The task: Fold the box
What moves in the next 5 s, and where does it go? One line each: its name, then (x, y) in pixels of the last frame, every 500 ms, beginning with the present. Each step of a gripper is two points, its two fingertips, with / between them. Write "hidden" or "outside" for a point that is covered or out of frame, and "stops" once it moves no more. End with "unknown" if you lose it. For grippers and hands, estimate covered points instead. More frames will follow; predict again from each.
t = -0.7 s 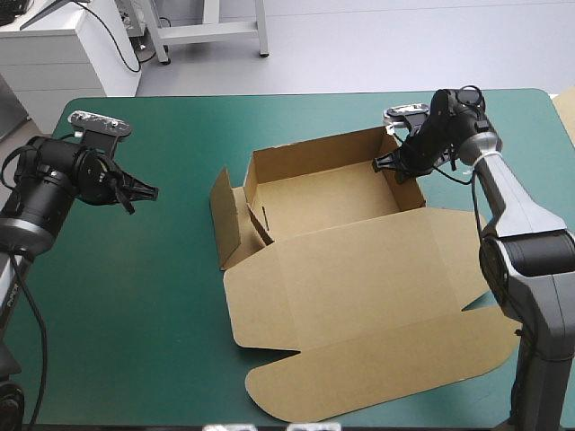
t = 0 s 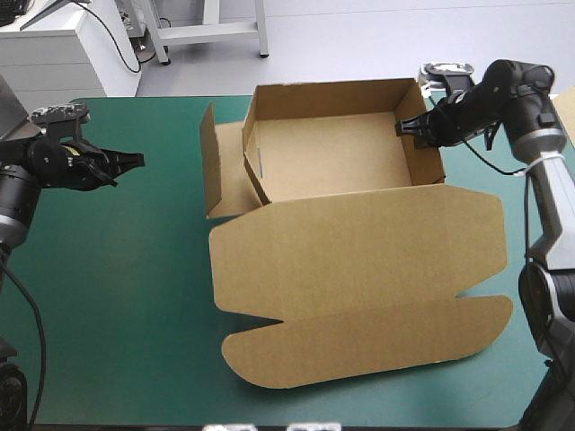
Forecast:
brown cardboard box: (350, 230) (347, 228) (343, 227) (339, 225) (336, 226) (325, 238) (306, 248) (285, 249) (295, 268) (298, 286) (295, 294)
left gripper: (99, 176)/(102, 178) (157, 158)/(159, 161) (215, 141)/(216, 145) (239, 137)/(239, 141) (240, 146)/(240, 150) (237, 175)/(237, 180) (226, 187)/(225, 193) (208, 177)/(207, 181) (216, 197)/(218, 200) (225, 214)/(227, 216) (240, 210)/(243, 211)
right gripper: (416, 146)/(421, 145) (411, 142)/(416, 141) (406, 137)/(411, 136) (402, 135)/(408, 134) (398, 137)/(403, 136) (372, 144)/(378, 142) (358, 154)/(364, 152) (358, 164)/(363, 163) (362, 180)/(367, 179) (366, 204)/(372, 203) (363, 213)/(383, 210)

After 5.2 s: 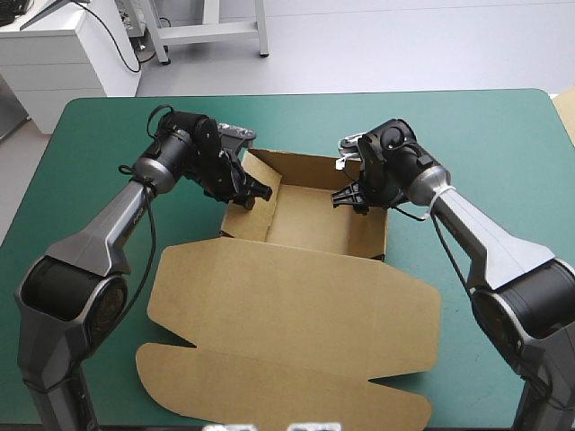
brown cardboard box: (294, 295) (295, 293) (296, 293) (296, 293) (302, 296) (325, 291) (421, 256) (508, 265) (510, 263) stops
left gripper: (246, 205)/(250, 207) (214, 159)/(217, 161) (161, 171)/(164, 173) (149, 268)/(153, 272) (134, 314)/(138, 317) (120, 343)/(125, 346) stops
right gripper: (361, 213)/(388, 210) (365, 182)/(395, 180) (376, 171)/(408, 171) (370, 219)/(400, 219) (370, 228)/(388, 227) (391, 221)/(398, 220) (469, 189)/(475, 189) outside outside outside (524, 300)/(573, 303)

